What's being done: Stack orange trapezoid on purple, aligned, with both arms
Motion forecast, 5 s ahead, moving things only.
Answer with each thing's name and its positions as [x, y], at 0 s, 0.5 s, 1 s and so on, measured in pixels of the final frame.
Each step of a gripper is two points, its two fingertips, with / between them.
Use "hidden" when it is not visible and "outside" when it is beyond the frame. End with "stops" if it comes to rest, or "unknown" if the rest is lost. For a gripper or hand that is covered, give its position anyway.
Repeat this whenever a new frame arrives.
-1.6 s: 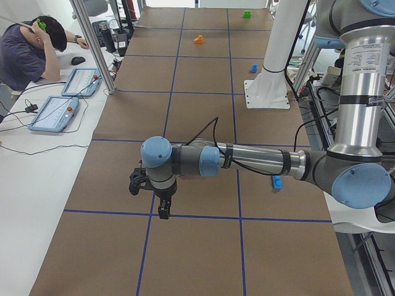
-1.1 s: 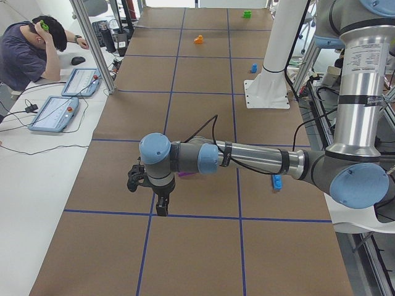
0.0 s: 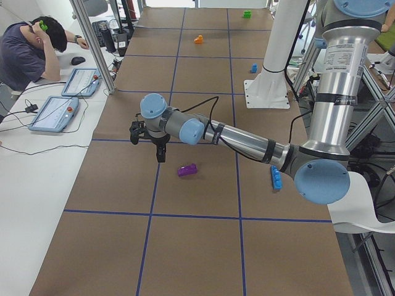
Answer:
purple trapezoid block: [187, 170] [187, 170] [187, 170] [187, 170] [187, 170] [186, 160] [184, 132] [180, 100] [180, 89] [182, 91] [184, 92]
robot's left gripper: [163, 160]/[164, 141] [176, 166]/[174, 151] [187, 172]/[185, 158] [191, 178]/[189, 164] [192, 175]/[191, 168] [193, 164]/[192, 158] [181, 131]/[181, 126] [181, 95]/[182, 91] [184, 87]/[185, 83] [187, 91]/[187, 88] [187, 93]/[189, 87]

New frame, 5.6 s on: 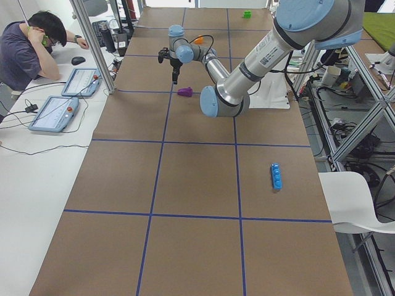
orange trapezoid block: [199, 39] hidden hidden hidden hidden hidden hidden hidden hidden hidden [182, 67]
robot's left gripper: [176, 84]/[179, 75] [170, 77]/[172, 67] [169, 78]/[172, 68] [169, 81]/[171, 71] [169, 82]/[172, 72] [169, 83]/[172, 73] [169, 85]/[172, 75] [169, 85]/[172, 75] [163, 96]/[168, 86] [151, 120]/[159, 109] [147, 136]/[156, 124]
robot's right gripper: [190, 2]/outside [193, 13]/[193, 8] [199, 28]/[199, 23] [199, 37]/[199, 32] [198, 43]/[197, 38] [199, 43]/[199, 37] [199, 43]/[199, 40] [198, 41]/[198, 39] [189, 41]/[189, 39] [181, 57]/[182, 55] [183, 73]/[184, 70]

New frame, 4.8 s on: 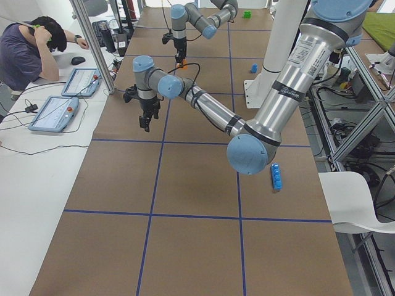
orange trapezoid block: [181, 64] [183, 72] [185, 80] [186, 81] [187, 81] [187, 82] hidden hidden hidden hidden [186, 88]
robot's left gripper: [148, 131]/[156, 119] [147, 138]/[156, 126] [148, 139]/[157, 127] [148, 139]/[157, 127] [148, 139]/[157, 127] [148, 140]/[157, 127] [148, 140]/[157, 128] [148, 140]/[157, 128] [148, 139]/[157, 127] [147, 139]/[156, 127] [141, 162]/[153, 147]
robot's right gripper: [181, 67]/[183, 65] [183, 79]/[185, 76] [183, 85]/[185, 81] [185, 87]/[186, 84] [185, 88]/[187, 84] [186, 88]/[188, 85] [186, 90]/[187, 87] [185, 91]/[186, 87] [184, 91]/[186, 84] [179, 80]/[183, 73] [180, 47]/[181, 39]

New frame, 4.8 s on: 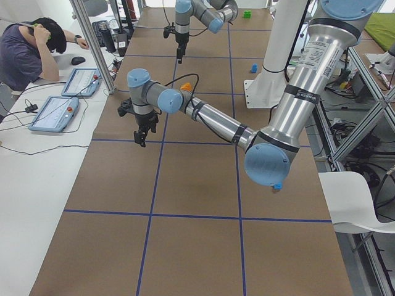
robot's left gripper: [144, 146]/[154, 133] [144, 183]/[156, 166] [159, 212]/[167, 191] [165, 223]/[171, 201] [166, 227]/[173, 204] [165, 226]/[171, 202] stops
robot's right gripper: [179, 63]/[183, 56] [180, 28]/[179, 21] [183, 12]/[182, 6] [190, 9]/[190, 4] [192, 6]/[193, 2] stops

